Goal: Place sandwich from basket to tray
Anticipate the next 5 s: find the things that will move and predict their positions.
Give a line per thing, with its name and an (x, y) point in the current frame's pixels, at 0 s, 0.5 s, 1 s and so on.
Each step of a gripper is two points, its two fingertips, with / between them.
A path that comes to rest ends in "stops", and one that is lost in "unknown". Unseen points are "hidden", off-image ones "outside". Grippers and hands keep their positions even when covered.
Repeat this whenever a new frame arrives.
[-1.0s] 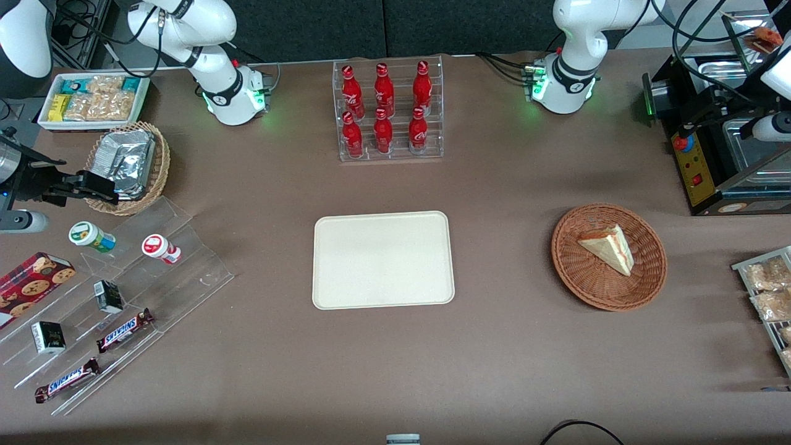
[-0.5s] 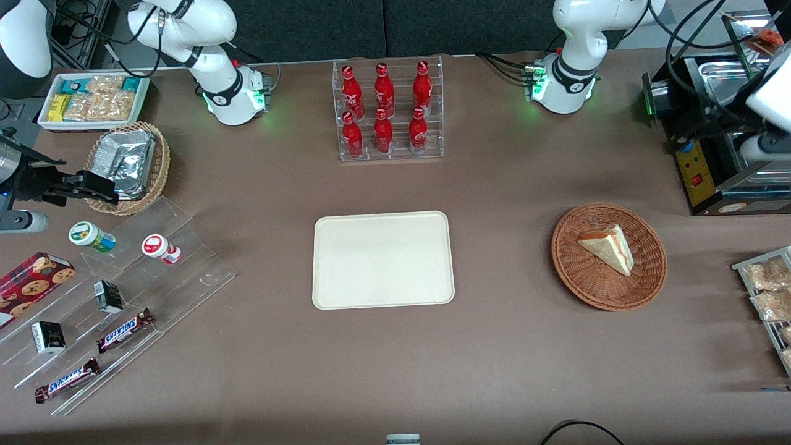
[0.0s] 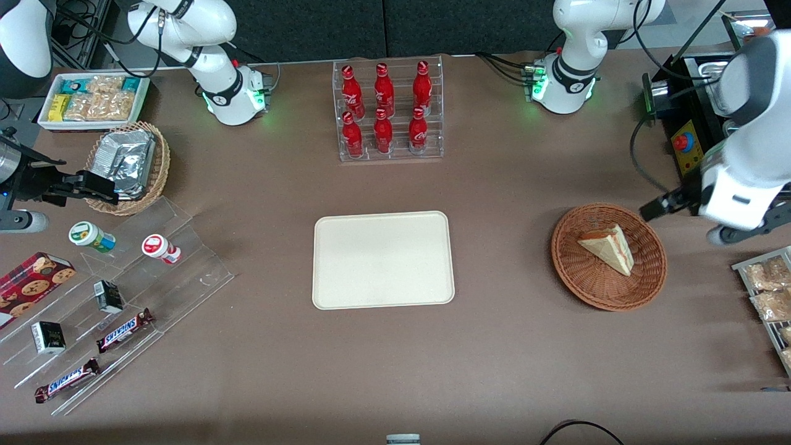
triangular sandwich: (609, 248) (609, 248) (609, 248) (609, 249) (609, 251) (610, 253) (610, 255) (606, 250) (588, 237) (533, 226) (460, 224)
gripper: (646, 217)/(687, 200) (613, 249)/(642, 225) (617, 244)/(640, 220) (616, 244)/(635, 218) (607, 244)/(623, 220) (603, 251)/(617, 226) (606, 252)/(615, 235) (609, 247)/(611, 242) (594, 227)/(597, 222) (530, 213)/(535, 210) (445, 204)/(451, 202)

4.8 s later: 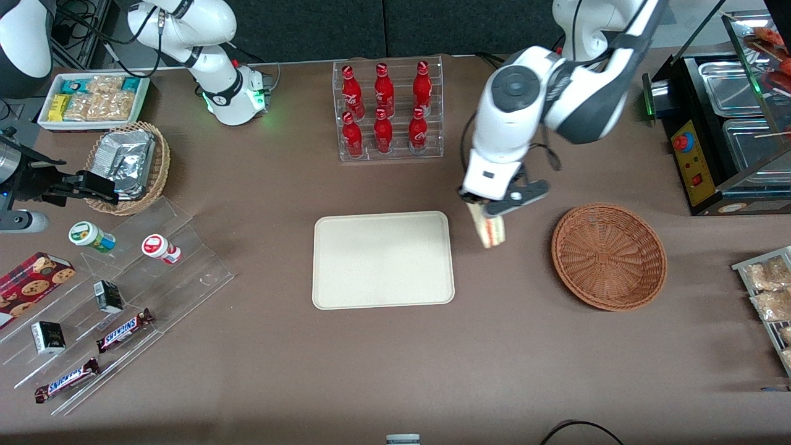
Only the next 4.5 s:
triangular sandwich: (486, 221) (423, 228) (403, 238) (401, 245) stops
gripper: (478, 204)/(484, 201) (418, 211)/(424, 210) (401, 224)/(407, 224) (399, 233)/(405, 232) (397, 239)/(403, 238) (386, 242)/(416, 240) (398, 229)/(435, 222) (460, 189)/(505, 179) (546, 163)/(598, 158) (652, 124)/(709, 123)

